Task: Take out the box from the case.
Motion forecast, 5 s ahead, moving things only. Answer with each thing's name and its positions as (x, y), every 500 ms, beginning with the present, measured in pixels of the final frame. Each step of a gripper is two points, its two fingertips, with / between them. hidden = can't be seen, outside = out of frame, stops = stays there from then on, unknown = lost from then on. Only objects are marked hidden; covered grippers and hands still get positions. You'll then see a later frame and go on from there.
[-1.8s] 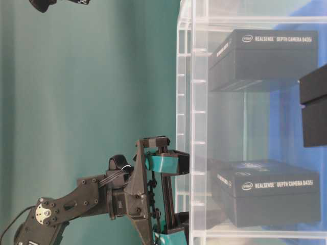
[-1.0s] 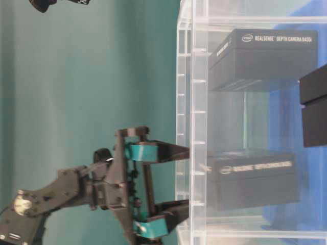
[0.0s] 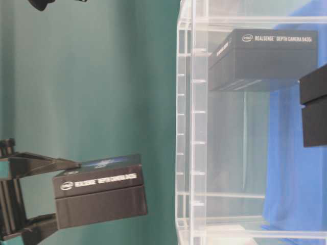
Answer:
black RealSense camera box: (101, 191) (96, 190) (96, 190) (96, 190) (81, 199) (67, 221) hidden hidden hidden hidden hidden
left gripper: (81, 165)/(83, 214) (77, 165)/(79, 214) (77, 165)/(79, 214) (76, 165)/(79, 214) (61, 168)/(62, 227) (32, 190)/(34, 244) outside outside outside outside outside

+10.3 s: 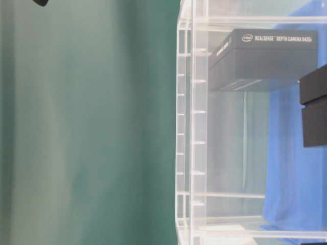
right gripper: outside outside outside (160, 31)/(166, 8) (162, 66)/(169, 20) (166, 80)/(174, 35) (170, 83)/(177, 38) (171, 86)/(179, 40) (172, 86)/(180, 41) (181, 87)/(187, 41) (197, 89)/(203, 43)

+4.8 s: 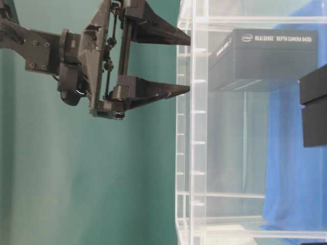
black RealSense camera box: (263, 61) (263, 61) (263, 61) (263, 61) (263, 60) (264, 59) (242, 59) (186, 62) (144, 61) (132, 58) (132, 57)
right gripper: (191, 88)/(197, 42) (207, 89)/(213, 43) (226, 91)/(232, 46) (236, 92)/(240, 46) (236, 89)/(240, 48) (235, 88)/(239, 47) (212, 88)/(217, 47) (157, 91)/(161, 49) (114, 88)/(120, 46) (102, 86)/(108, 43) (102, 86)/(108, 43)

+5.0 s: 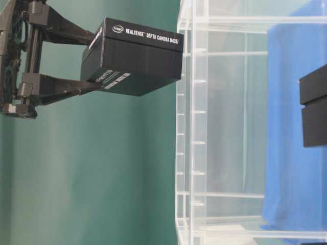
black RealSense camera box: (132, 57) (131, 58) (131, 57) (129, 37) (119, 12) (106, 0) (131, 0) (194, 0) (254, 0) (312, 0) (320, 1)
right gripper: (102, 86)/(108, 43) (101, 87)/(107, 44) (100, 86)/(106, 43) (94, 69)/(101, 20) (74, 31)/(83, 1) (52, 0)/(63, 0) (77, 0)/(87, 0) (142, 0)/(152, 0) (209, 0)/(218, 0) (277, 0)/(285, 0) (286, 0)/(292, 0)

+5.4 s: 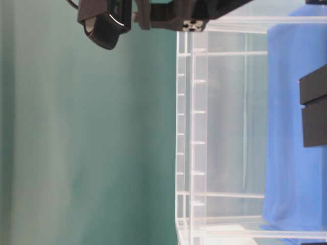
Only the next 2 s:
right gripper: (284, 0)/(289, 0) (256, 0)/(261, 0) (121, 0)/(127, 0) outside outside

